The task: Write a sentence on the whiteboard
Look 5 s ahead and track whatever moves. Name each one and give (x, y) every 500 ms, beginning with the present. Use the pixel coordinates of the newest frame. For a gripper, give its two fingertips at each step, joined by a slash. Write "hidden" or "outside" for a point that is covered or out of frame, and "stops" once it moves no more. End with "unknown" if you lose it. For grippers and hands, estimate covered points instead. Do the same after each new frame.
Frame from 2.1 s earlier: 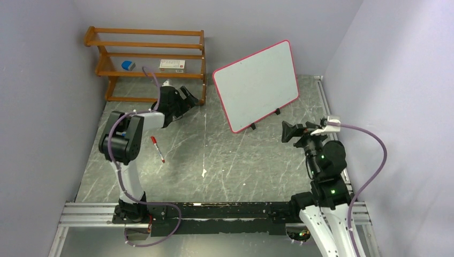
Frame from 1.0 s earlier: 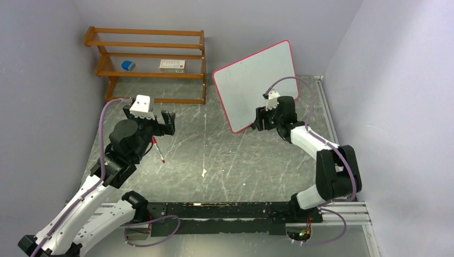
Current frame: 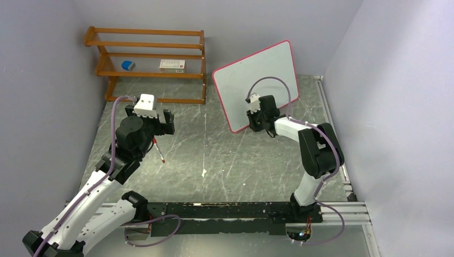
red-framed whiteboard: (258, 85) (243, 95) (233, 110) (232, 116) stops
white marker pen: (159, 151) (159, 151) (159, 151) (159, 151) (159, 151) (159, 151) (159, 151) (159, 151) (158, 151) (156, 148) (155, 127)
robot's left gripper: (148, 111)/(172, 114) (147, 111)/(170, 113) (143, 111)/(167, 112) (141, 112)/(165, 111) (140, 112)/(164, 112) (133, 114)/(157, 110) (129, 125)/(150, 117) (145, 142)/(162, 136) (154, 149)/(158, 148) (155, 148)/(156, 147) (151, 125)/(152, 124)
robot's right gripper: (250, 126)/(252, 125) (234, 137)/(236, 136) (225, 153)/(227, 152) (221, 160)/(224, 159) (220, 161)/(223, 160) (216, 159)/(227, 156) (225, 152)/(245, 146) (238, 144)/(260, 139) (239, 144)/(261, 140) (240, 143)/(262, 138) (234, 142)/(256, 135)

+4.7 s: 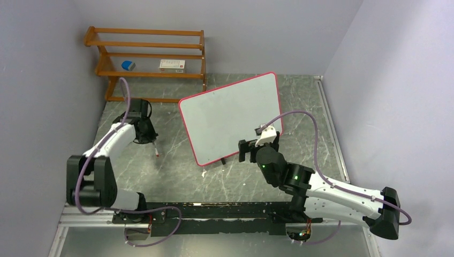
white marker pen: (155, 145) (155, 114) (166, 102) (186, 104) (202, 106) (203, 106) (210, 105) (221, 108) (224, 120) (222, 128) (221, 133)
red marker cap: hidden (145, 88) (155, 86) (176, 88) (191, 89) (190, 90) (196, 91) (206, 98) (207, 115) (204, 126) (204, 132)
robot's left gripper: (152, 141)/(153, 140) (149, 108)/(150, 108) (165, 92)/(165, 91) (192, 98)/(192, 97) (199, 100)/(199, 100) (199, 101)/(199, 100) (195, 106)/(200, 99) (176, 97)/(194, 102) (194, 103)/(205, 124) (208, 120)/(210, 135) (211, 131)/(211, 139)
robot's right gripper: (239, 143)/(261, 137) (225, 139)/(246, 130) (206, 130)/(226, 117) (198, 120)/(216, 108) (199, 112)/(209, 106) (203, 108)/(206, 106) (210, 105)/(211, 105) (226, 105)/(227, 104) (227, 119)/(228, 118) (224, 128)/(225, 126) (222, 133)/(223, 131)

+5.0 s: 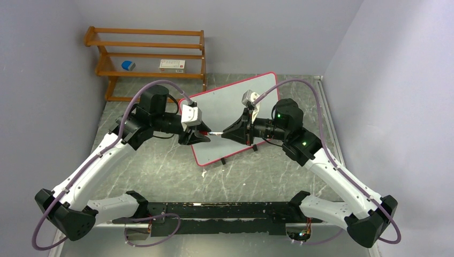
white marker pen: (221, 133) (220, 135) (223, 138) (226, 138) (236, 130) (246, 120) stops
red marker cap: (204, 133) (202, 135) (205, 138) (206, 138) (200, 128) hidden hidden hidden hidden (160, 139) (160, 139)
robot's left gripper: (211, 132)/(211, 140) (210, 137)/(210, 143) (210, 141)/(209, 143) (211, 141)/(211, 143) (205, 134)/(205, 135) (168, 100)/(170, 101) (156, 118)/(157, 118) (159, 131)/(160, 131) (159, 138)/(161, 138) (157, 140)/(164, 140) (148, 125)/(168, 124)
robot's right gripper: (222, 133)/(223, 132) (221, 135)/(222, 134) (225, 137)/(226, 136) (231, 138)/(231, 136) (242, 132)/(243, 130) (252, 122)/(253, 121) stops

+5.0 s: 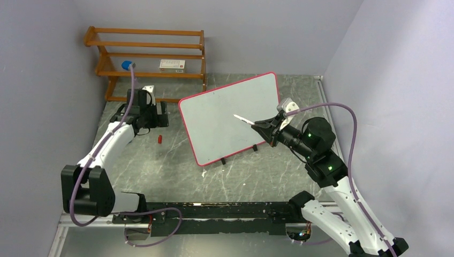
white marker pen: (248, 121) (245, 121) (241, 122) (237, 122) (236, 121) (234, 123) hidden hidden hidden hidden hidden
robot's left gripper: (147, 123)/(167, 121) (154, 102)/(168, 99) (179, 98)/(184, 99) (191, 103)/(192, 103) (192, 104)/(192, 104) (195, 108)/(195, 108) stops
robot's right gripper: (253, 124)/(254, 122) (250, 123)/(251, 122) (246, 123)/(247, 122) (243, 123)/(244, 122) (240, 123)/(241, 122) (235, 126)/(236, 125) (221, 131)/(222, 130) (212, 132)/(213, 130) (204, 128)/(205, 127) (198, 126)/(200, 125) (198, 125)/(200, 124)

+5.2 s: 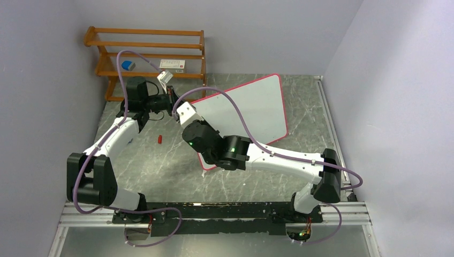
robot's right gripper: (199, 124)/(200, 123) (199, 124)/(201, 123) (199, 125)/(201, 124) (201, 127)/(202, 126) (203, 133)/(204, 132) (205, 137)/(207, 136) (209, 136)/(210, 135) (212, 135)/(213, 134) (213, 130)/(215, 129) stops

